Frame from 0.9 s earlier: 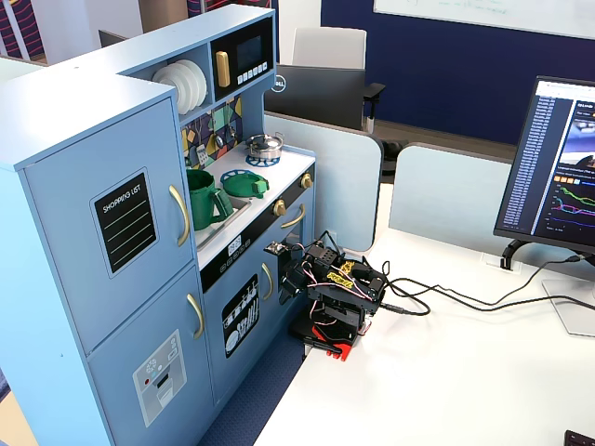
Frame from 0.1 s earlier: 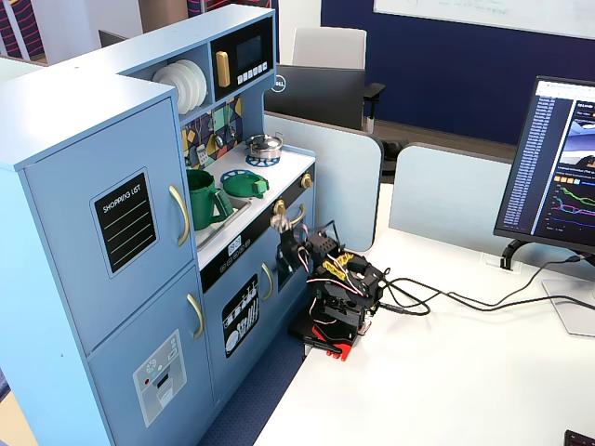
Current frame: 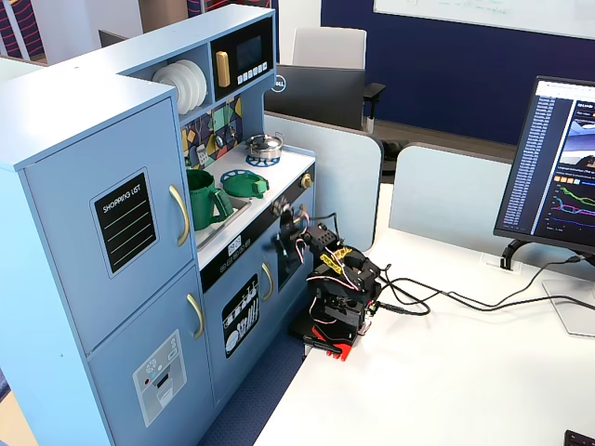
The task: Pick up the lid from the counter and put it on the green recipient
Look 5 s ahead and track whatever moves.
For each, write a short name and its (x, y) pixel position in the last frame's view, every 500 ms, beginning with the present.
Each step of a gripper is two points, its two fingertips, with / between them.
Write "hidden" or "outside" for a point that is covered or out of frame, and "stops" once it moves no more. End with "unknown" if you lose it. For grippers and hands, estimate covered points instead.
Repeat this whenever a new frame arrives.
green lid: (245, 185) (245, 185) (245, 185) (243, 181) (230, 161) (210, 161) (198, 174) (194, 177) stops
black robot gripper: (262, 249)/(266, 247) (256, 201)/(259, 198) (248, 187)/(260, 182) (243, 186)/(253, 180) (237, 166)/(246, 162) (219, 165)/(227, 159) (205, 177)/(212, 170) (201, 179)/(208, 173) (203, 180)/(214, 170) (225, 221)/(235, 213) (248, 262)/(256, 256)

